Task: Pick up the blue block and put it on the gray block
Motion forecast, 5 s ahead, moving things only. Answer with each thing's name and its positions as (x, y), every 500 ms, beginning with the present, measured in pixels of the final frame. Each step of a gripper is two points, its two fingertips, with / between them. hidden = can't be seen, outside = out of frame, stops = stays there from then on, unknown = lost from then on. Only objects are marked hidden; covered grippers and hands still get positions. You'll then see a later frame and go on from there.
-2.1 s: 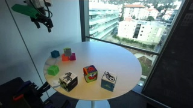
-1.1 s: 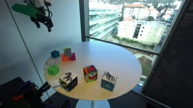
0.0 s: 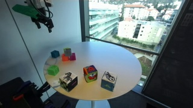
gripper: (50, 33)/(40, 29) (52, 35)/(42, 31) (52, 40)/(43, 37) (51, 45)/(42, 43) (50, 48)/(42, 46) (52, 48)/(43, 46) (53, 48)/(45, 46) (53, 49)/(45, 47) (53, 49)/(46, 47) (54, 50)/(47, 48) (54, 51)/(47, 48)

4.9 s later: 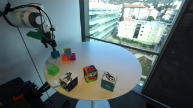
gripper: (54, 50)/(47, 48) (55, 51)/(48, 49) (56, 51)/(49, 49) (57, 52)/(50, 50) stops

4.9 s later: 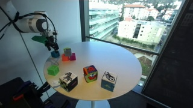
blue block: (55, 54) (55, 54) (55, 54) (55, 54) (55, 54) (55, 54) (56, 54) (58, 53) (59, 51) (60, 48) (63, 44)
gripper: (57, 53)/(50, 51) (57, 53)/(50, 51) (57, 53)/(50, 51) (57, 52)/(51, 50) (57, 53)/(51, 51) (59, 53)/(53, 51) (58, 54)/(54, 52) (59, 52)/(56, 51) (61, 51)/(58, 49) (62, 48)/(59, 46) (64, 44)/(61, 42)

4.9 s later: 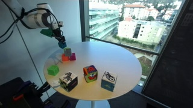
blue block: (62, 45) (65, 42) (67, 40) (67, 40) (66, 41) (66, 42) (66, 43) (66, 43) (65, 44) (64, 45) (63, 45)
gripper: (64, 44)/(61, 43) (67, 41)/(64, 40) (69, 40)/(66, 39) (69, 39)/(66, 37) (68, 40)/(65, 39) (68, 41)/(64, 40) (69, 42)/(65, 41) (68, 43)/(63, 42) (68, 43)/(63, 42) (68, 43)/(63, 42) (66, 44)/(61, 43)

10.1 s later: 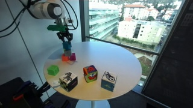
gripper: (70, 44)/(65, 44) (70, 44)/(65, 44) (70, 45)/(65, 45) (70, 45)/(64, 45) (70, 45)/(64, 45) (72, 44)/(63, 44) (73, 44)/(63, 44) (72, 42)/(63, 41) (71, 40)/(62, 39) (69, 38)/(60, 37) (66, 35)/(56, 35)

